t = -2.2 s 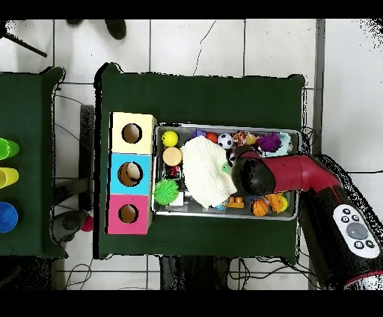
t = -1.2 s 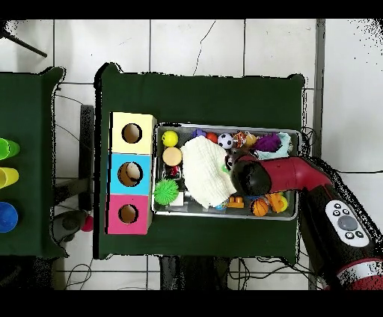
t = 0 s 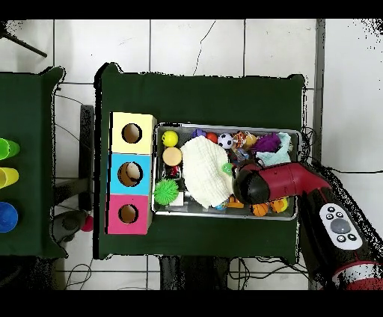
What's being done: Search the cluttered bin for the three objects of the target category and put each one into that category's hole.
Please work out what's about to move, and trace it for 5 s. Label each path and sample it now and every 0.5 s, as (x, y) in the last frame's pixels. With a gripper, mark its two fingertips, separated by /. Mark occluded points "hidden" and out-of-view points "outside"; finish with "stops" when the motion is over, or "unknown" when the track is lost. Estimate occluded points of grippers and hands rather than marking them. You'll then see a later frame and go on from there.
small gray plastic-wrapped toy: (241, 156) (241, 156) (244, 156) (246, 154) (247, 154) (248, 152) (248, 148) (247, 143) (236, 139) (214, 133) (187, 138)
gripper: (243, 164)/(253, 160) (243, 165)/(253, 160) (243, 161)/(253, 156) (248, 159)/(248, 158) (250, 160)/(250, 160) (248, 158)/(248, 158) (250, 153)/(251, 153) (251, 148)/(251, 148) (236, 146)/(237, 146) (212, 139)/(213, 139) (183, 147)/(184, 147)

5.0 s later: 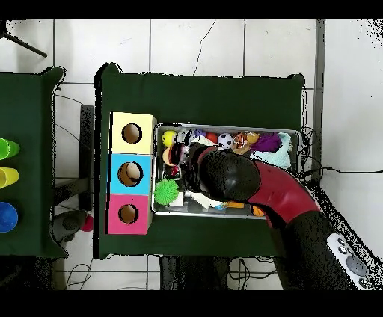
small gray plastic-wrapped toy: (187, 138) (161, 143) (149, 139) (145, 140) (140, 148) (135, 153) (132, 158) (127, 164) (128, 168) (130, 170) (132, 171)
gripper: (185, 146)/(186, 146) (159, 151)/(160, 151) (148, 145)/(148, 145) (144, 147)/(145, 147) (138, 157)/(139, 157) (132, 159)/(132, 159) (127, 164)/(127, 164) (123, 170)/(123, 170) (125, 174)/(126, 175) (128, 178)/(132, 178) (123, 177)/(135, 180)

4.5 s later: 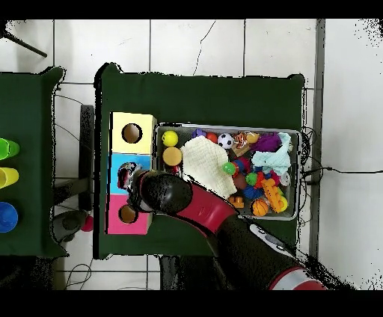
gripper: (128, 178)/(132, 178) (123, 177)/(135, 180) (127, 183)/(139, 185) (140, 191)/(153, 191) (163, 182)/(176, 181) (186, 180)/(198, 178) (203, 174)/(215, 171) (207, 169)/(217, 165) (208, 168)/(218, 164) (209, 172)/(219, 168) (211, 169)/(218, 167)

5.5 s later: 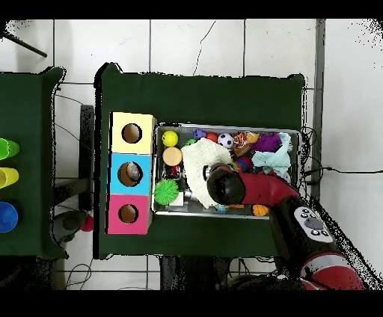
white cloth: (207, 172) (201, 169) (197, 179) (199, 179) (191, 176) (181, 178) stops
gripper: (214, 166)/(221, 166) (202, 167)/(209, 167) (196, 177)/(204, 177) (200, 179)/(207, 180) (194, 175)/(202, 175) (181, 178)/(192, 179) (175, 179)/(186, 180) (173, 183)/(185, 181) (184, 179)/(196, 176) (189, 174)/(201, 171) (202, 172)/(213, 171)

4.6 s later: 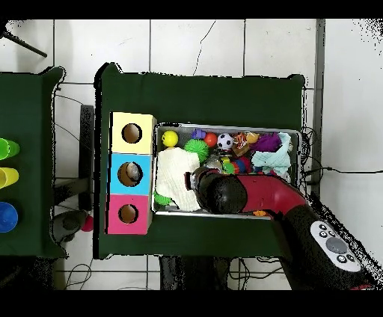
gripper: (191, 174)/(203, 171) (208, 171)/(219, 170) (223, 163)/(235, 163) (225, 165)/(236, 165) (217, 170)/(227, 170) (215, 171)/(225, 170) (215, 169)/(225, 169) (215, 162)/(226, 161) (218, 159)/(229, 158) (216, 162)/(227, 160) (216, 165)/(227, 164)

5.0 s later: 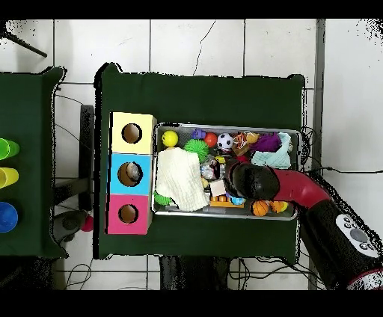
gripper: (216, 165)/(227, 165) (213, 165)/(223, 165) (204, 163)/(214, 163) (199, 162)/(209, 161) (199, 165)/(209, 164) (200, 168)/(210, 167) (200, 169)/(210, 167) (203, 170)/(213, 167) (204, 169)/(214, 167) (208, 170)/(219, 167) (212, 170)/(222, 168)

